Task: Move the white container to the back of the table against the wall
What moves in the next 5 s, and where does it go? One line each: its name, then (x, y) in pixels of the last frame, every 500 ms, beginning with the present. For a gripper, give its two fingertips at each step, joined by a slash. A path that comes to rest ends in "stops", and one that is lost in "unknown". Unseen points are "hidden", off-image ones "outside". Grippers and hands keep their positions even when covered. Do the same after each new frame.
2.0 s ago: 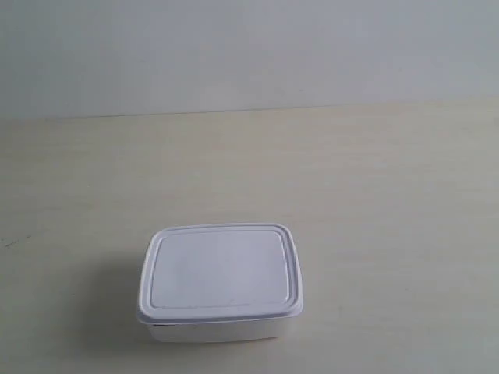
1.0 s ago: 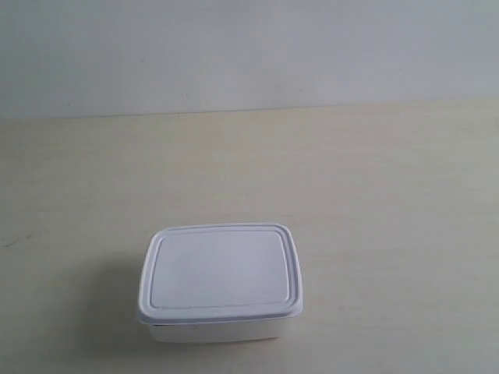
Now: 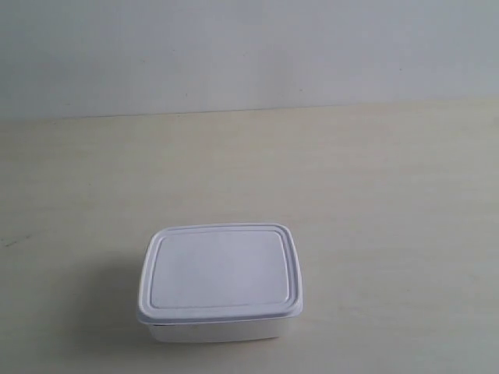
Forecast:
white lidded container: (221, 282) (221, 282) (221, 282) (221, 282) (221, 282) (221, 282) (221, 282) (221, 282) (222, 280) (224, 275) (225, 272)
robot's left gripper: outside outside outside outside (36, 122)/(36, 122) (134, 297)/(135, 298) (136, 331)/(136, 331) (139, 343)/(139, 343) (142, 332)/(143, 332) (144, 329)/(145, 329) (174, 346)/(174, 346)
robot's right gripper: outside outside outside outside (425, 89)/(426, 89) (299, 261)/(299, 260) (308, 323)/(308, 323) (298, 342)/(298, 342) (289, 330)/(290, 330) (278, 313)/(278, 313) (276, 310)/(277, 310)

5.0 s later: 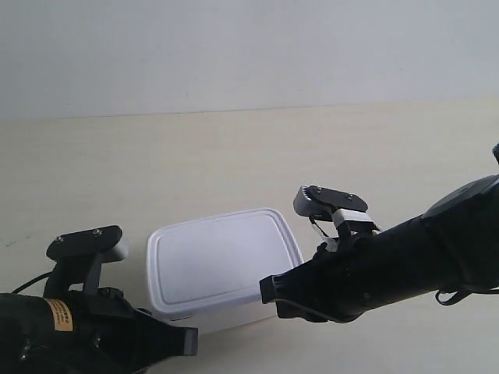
white lidded container: (225, 272) (225, 271) (223, 252) (225, 242) (226, 233) (230, 219) (233, 203) (235, 195) (233, 184) (230, 170) (229, 164)
robot's left gripper: (174, 346)/(174, 346) (182, 334)/(182, 334) (176, 299)/(177, 299) (174, 286)/(174, 286) (180, 275)/(180, 275) (185, 247)/(186, 247) (193, 226)/(194, 226) (181, 213)/(182, 213) (172, 213)/(172, 213) (169, 201)/(169, 201) (182, 186)/(182, 186)
robot's right gripper: (276, 310)/(277, 310) (276, 309)/(277, 309) (277, 287)/(278, 287) (271, 277)/(271, 277) (278, 271)/(278, 271) (264, 242)/(264, 242) (256, 230)/(256, 230) (258, 212)/(259, 212) (247, 196)/(248, 196) (235, 186)/(235, 186) (236, 178)/(237, 178)

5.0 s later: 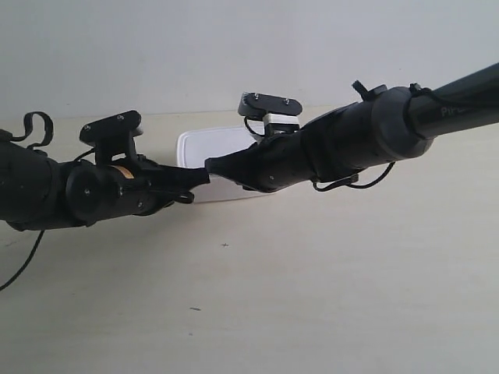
white lidded container: (229, 164) (230, 162) (230, 161) (233, 160) (233, 155) (234, 148) (236, 146) (232, 140) (231, 136) (230, 132) (227, 128)
robot's left gripper: (182, 186)/(182, 186) (187, 195)/(188, 195) (201, 190)/(201, 190) (205, 186)/(205, 186) (207, 186)/(207, 186) (209, 191)/(209, 191) (232, 175)/(232, 175) (220, 164)/(220, 164) (219, 161)/(219, 161) (211, 153)/(211, 153) (209, 142)/(209, 142)
robot's right gripper: (236, 178)/(237, 178) (264, 165)/(264, 165) (274, 160)/(275, 161) (272, 179)/(273, 179) (268, 175)/(269, 175) (259, 169)/(259, 169) (267, 168)/(268, 168) (267, 155)/(268, 155) (264, 151)/(264, 151) stops

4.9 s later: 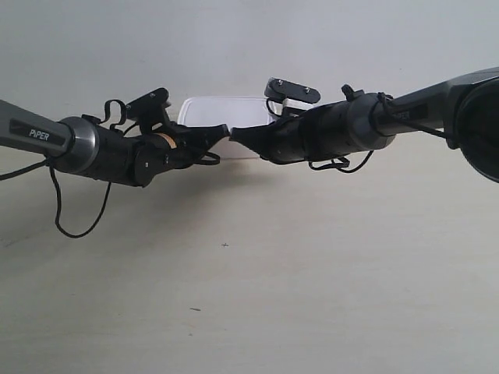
white lidded container: (227, 128) (227, 127) (226, 124) (227, 121) (228, 119) (228, 117) stops
robot's left gripper: (209, 143)/(209, 143) (209, 142)/(209, 141) (205, 136)/(205, 136) (202, 137)/(202, 137) (204, 136)/(204, 136) (202, 139)/(203, 139) (203, 132)/(203, 132) (202, 135)/(202, 135) (199, 144)/(199, 144) (184, 154)/(184, 154) (162, 161)/(163, 161)
robot's right gripper: (260, 149)/(261, 149) (265, 150)/(266, 150) (260, 143)/(261, 143) (258, 138)/(259, 138) (257, 139)/(257, 140) (256, 136)/(256, 136) (259, 136)/(260, 136) (259, 136)/(259, 136) (259, 135)/(259, 135) (261, 134)/(262, 134) (262, 133)/(263, 133)

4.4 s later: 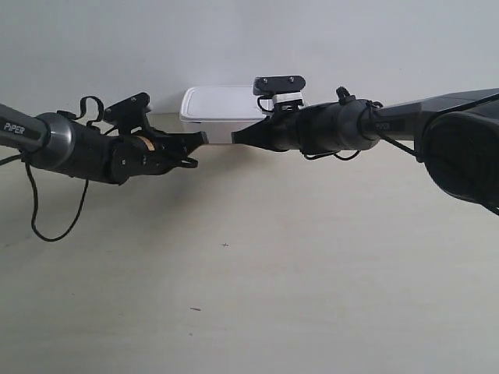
robot's left gripper: (186, 153)/(186, 153) (164, 161)/(165, 161) (156, 162)/(156, 162) (116, 167)/(116, 167) (43, 208)/(43, 208) outside outside outside outside outside outside
robot's right gripper: (261, 134)/(262, 134) (262, 133)/(262, 133) (265, 133)/(265, 133) (292, 132)/(292, 132) (342, 112)/(342, 112) (374, 106)/(375, 106) (411, 182)/(412, 182) (418, 314)/(418, 314) (455, 279)/(455, 279) stops

